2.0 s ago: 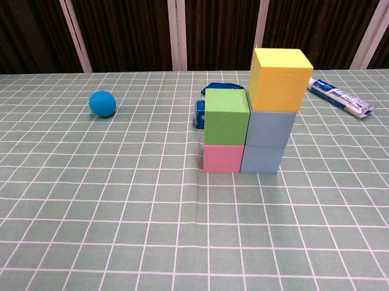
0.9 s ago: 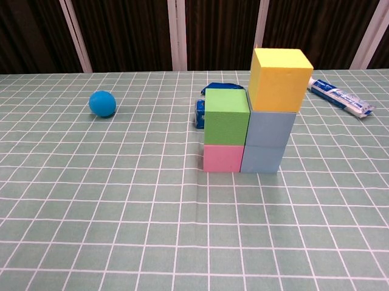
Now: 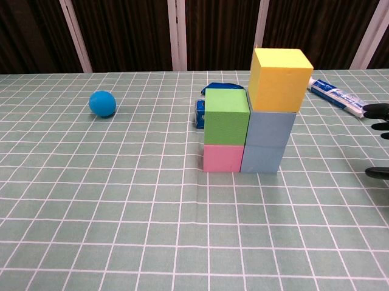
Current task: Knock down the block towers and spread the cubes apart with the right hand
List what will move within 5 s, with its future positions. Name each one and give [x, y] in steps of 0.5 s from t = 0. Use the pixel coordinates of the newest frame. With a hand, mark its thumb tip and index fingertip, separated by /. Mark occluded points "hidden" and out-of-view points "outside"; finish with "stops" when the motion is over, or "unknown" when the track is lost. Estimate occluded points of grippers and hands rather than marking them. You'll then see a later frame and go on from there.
yellow cube: [280, 79] [280, 79] [280, 79] [280, 79] [280, 79] [280, 73] [301, 59] [308, 65] [292, 133] [282, 175] [281, 175]
light blue cube: [270, 119] [270, 119] [270, 119] [270, 119] [270, 119] [269, 114] [290, 101] [311, 107] [321, 130] [320, 138] [320, 138]
light blue cube: [262, 149] [262, 149] [262, 149] [262, 149] [262, 149] [261, 147] [282, 133] [317, 138] [366, 120] [385, 102] hidden
five-fingered robot hand: [367, 172]/[363, 108] [325, 159]/[334, 99] [298, 156]/[310, 99] [269, 159]/[282, 103] [264, 162]/[277, 115] [259, 155]/[270, 118] [280, 140]/[291, 104] [316, 144]/[319, 98] [370, 128]/[374, 77] outside outside

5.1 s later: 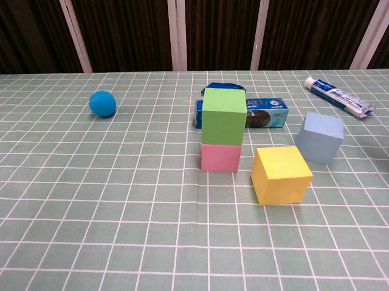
green cube: [224, 116] [224, 116] [224, 116] [224, 116] [224, 116] [224, 116] [224, 116] [224, 119] [221, 104] [196, 107] [165, 138]
five-fingered robot hand: outside outside outside outside [340, 102]/[329, 44] [269, 120]/[266, 59] [223, 128]/[224, 66] [212, 130]/[215, 72] [207, 114]/[210, 66] [180, 116]/[188, 66] [147, 150]/[155, 90]

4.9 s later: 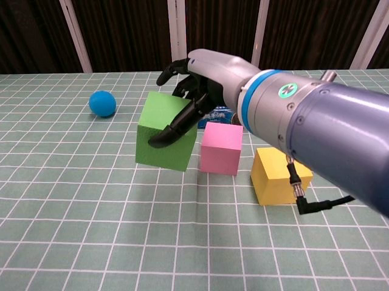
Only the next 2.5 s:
green cube: [167, 131] [154, 165] [159, 180] [155, 189] stops
five-fingered robot hand: [150, 142]/[158, 83] [136, 181]/[143, 116] [144, 198]/[146, 132] [146, 206]/[145, 125] [256, 122]/[255, 50] outside

